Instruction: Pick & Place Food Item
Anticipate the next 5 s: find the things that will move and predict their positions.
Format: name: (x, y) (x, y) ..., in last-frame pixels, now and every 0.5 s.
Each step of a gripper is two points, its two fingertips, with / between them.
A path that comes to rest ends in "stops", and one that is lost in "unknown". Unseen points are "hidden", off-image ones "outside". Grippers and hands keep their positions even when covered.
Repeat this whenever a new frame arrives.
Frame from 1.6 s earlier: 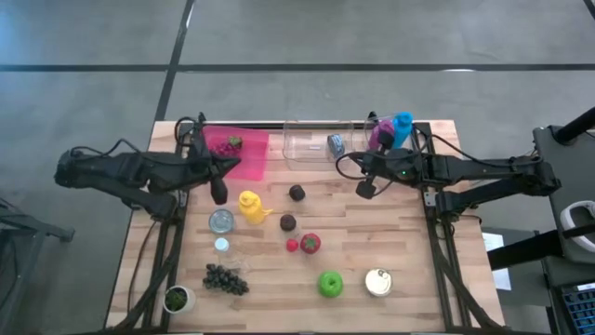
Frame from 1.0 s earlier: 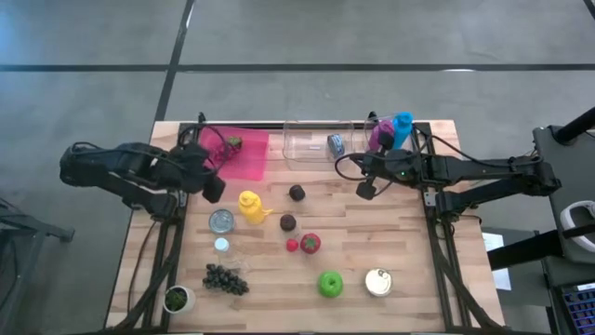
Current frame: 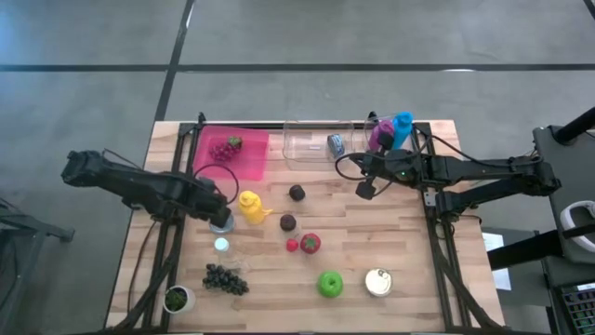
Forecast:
yellow squeeze bottle: (251, 207) (252, 207) (253, 207) (254, 208) (256, 208) (258, 208) (258, 208) (261, 208) (266, 208) (275, 207) (282, 206)
robot's left gripper: (208, 213)/(208, 213) (205, 212)/(205, 212) (215, 213)/(215, 213) (225, 214)/(225, 214) (215, 208)/(215, 208) (223, 207)/(223, 207) (234, 203)/(234, 203) (245, 207)/(245, 207) (251, 205)/(251, 205) (262, 205)/(262, 205) (270, 199)/(270, 199)

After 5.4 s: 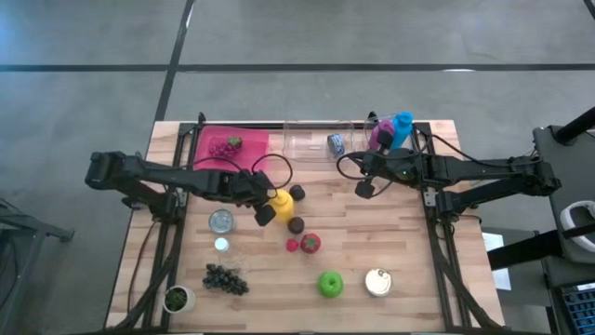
yellow squeeze bottle: (283, 206) (282, 206) (284, 206) (294, 205) (301, 204) (307, 203) (314, 202) (318, 202) (323, 202) (329, 202) (331, 203)
robot's left gripper: (270, 199)/(270, 199) (261, 202)/(261, 202) (269, 211)/(269, 211) (279, 211)/(279, 211) (288, 208)/(288, 208) (295, 209)/(295, 209) (303, 207)/(303, 207) (308, 205)/(308, 205) (310, 206)/(310, 206) (317, 207)/(317, 207) (304, 200)/(304, 200)

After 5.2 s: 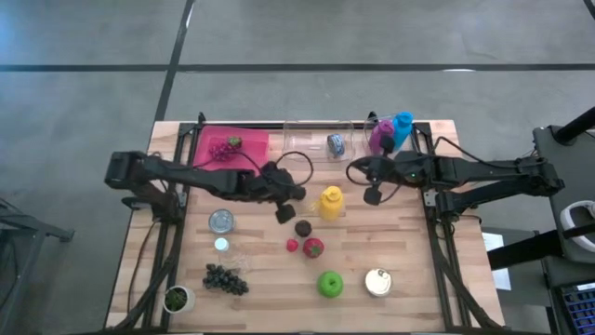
yellow squeeze bottle: (331, 203) (331, 203) (331, 203) (331, 203) (331, 203) (331, 203) (332, 201) (332, 201) (334, 198) (344, 185) (363, 167)
robot's right gripper: (351, 165)/(351, 165) (347, 188)/(347, 187) (345, 191)/(345, 188) (340, 195)/(340, 185) (332, 196)/(331, 187) (329, 197)/(329, 188) (330, 192)/(330, 189) (330, 193)/(330, 190) (330, 190)/(330, 186) (339, 177)/(340, 173) (364, 152)/(365, 149)

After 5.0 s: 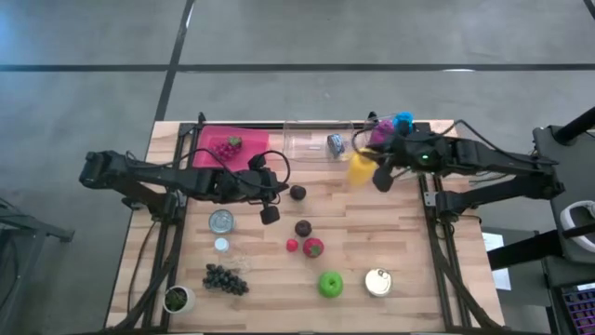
yellow squeeze bottle: (363, 167) (390, 148) (406, 142) (406, 148) (406, 152) (407, 154) stops
robot's right gripper: (364, 152)/(365, 149) (400, 131)/(403, 129) (416, 128)/(419, 126) (416, 134)/(420, 133) (413, 138)/(416, 138) (412, 140)/(415, 140) (409, 141)/(418, 139) (412, 134)/(423, 132) (408, 134)/(417, 130) (385, 150)/(391, 146) (359, 168)/(362, 165)

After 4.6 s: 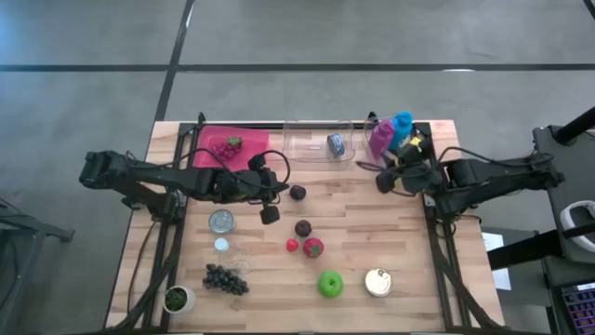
silver tin can: (221, 221) (221, 221) (221, 221) (221, 221) (221, 221) (221, 221) (221, 221) (221, 221) (228, 221) (240, 221) (253, 220)
robot's left gripper: (288, 186)/(288, 186) (288, 186)/(288, 186) (288, 186)/(288, 186) (288, 186)/(288, 186) (259, 172)/(259, 172) (226, 178)/(226, 178) (225, 196)/(225, 196) (224, 208)/(224, 208) (229, 214)/(229, 214) (247, 213)/(247, 213) (261, 214)/(261, 214)
robot's right gripper: (380, 153)/(386, 149) (353, 174)/(355, 171) (343, 195)/(343, 195) (335, 200)/(335, 200) stops

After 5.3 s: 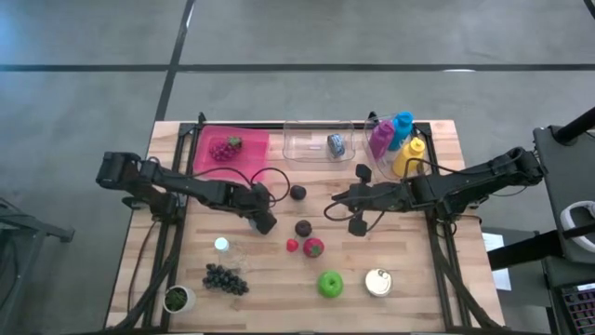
silver tin can: (259, 220) (260, 219) (260, 218) (262, 218) (269, 221) (279, 225) (286, 229) (291, 231) stops
robot's left gripper: (265, 213)/(265, 214) (264, 206)/(264, 206) (245, 205)/(245, 205) (248, 210)/(248, 210) (257, 217)/(257, 217) (268, 218)/(268, 218) (280, 220)/(280, 220) (282, 221)/(282, 222) (276, 208)/(276, 208) (275, 201)/(275, 201) (281, 198)/(281, 199)

